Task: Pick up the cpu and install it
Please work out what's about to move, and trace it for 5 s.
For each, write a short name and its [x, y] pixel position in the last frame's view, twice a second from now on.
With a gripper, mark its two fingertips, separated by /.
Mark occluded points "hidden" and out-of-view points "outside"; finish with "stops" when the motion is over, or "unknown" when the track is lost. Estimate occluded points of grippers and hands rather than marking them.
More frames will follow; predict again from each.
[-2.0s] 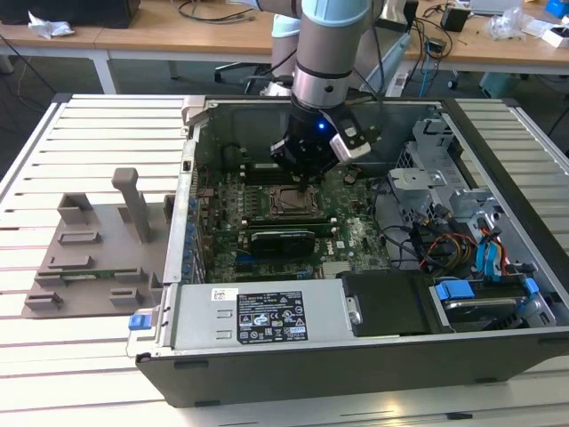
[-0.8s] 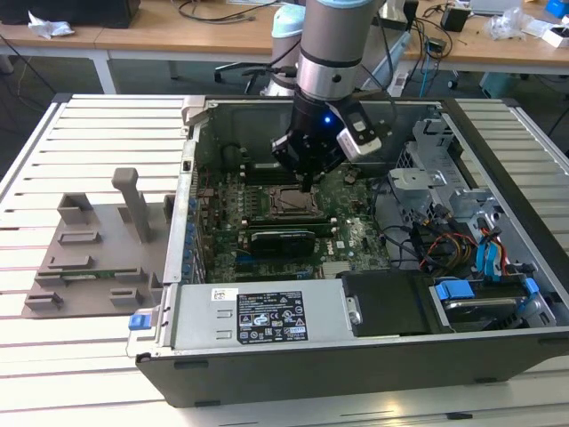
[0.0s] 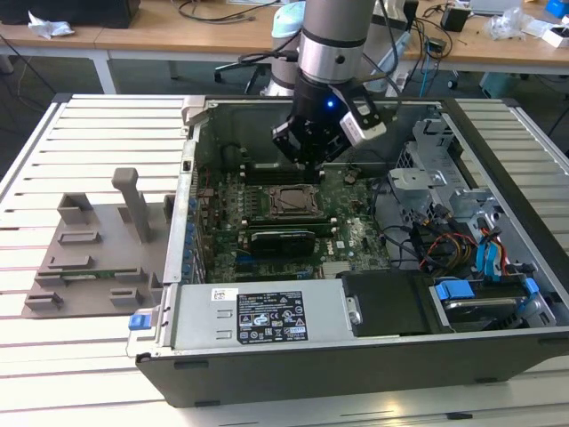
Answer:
gripper: [306, 181]/[306, 181] [307, 178]/[306, 178] [307, 178]/[306, 178] [307, 178]/[306, 178] [307, 180]/[307, 180] [307, 179]/[307, 179] [306, 181]/[306, 181] [305, 185]/[304, 185] [303, 190]/[302, 190] [302, 193]/[302, 193] [302, 196]/[302, 196]

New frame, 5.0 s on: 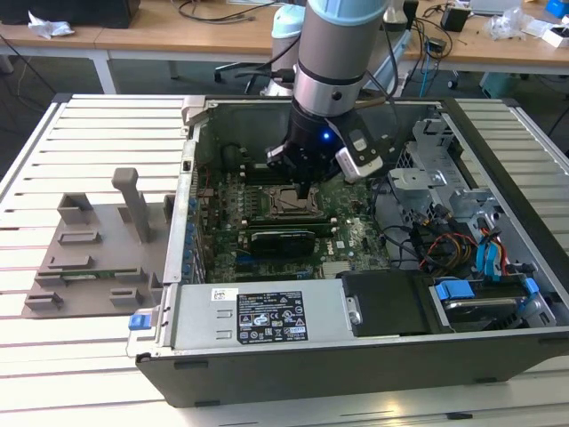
gripper: [302, 196]/[302, 196] [300, 200]/[299, 200] [295, 206]/[295, 206] [289, 211]/[289, 211] [283, 217]/[283, 217] [277, 218]/[277, 218] [268, 218]/[268, 218] [267, 216]/[267, 216] [267, 216]/[267, 217] [267, 214]/[267, 214] [272, 212]/[272, 212]

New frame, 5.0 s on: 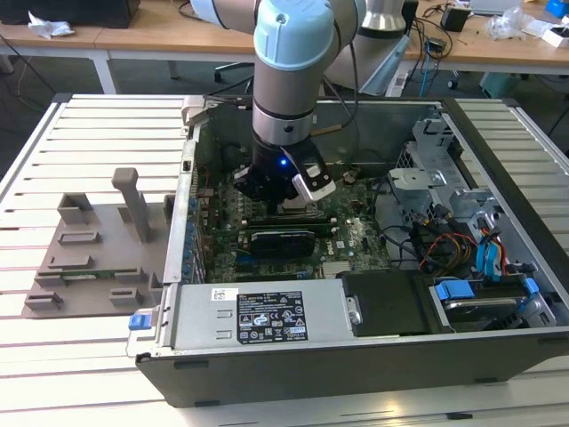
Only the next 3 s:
gripper: [272, 212]/[272, 212] [284, 209]/[283, 209] [293, 206]/[293, 206] [294, 200]/[294, 200] [295, 190]/[295, 190] [296, 176]/[296, 176] [298, 162]/[297, 162]

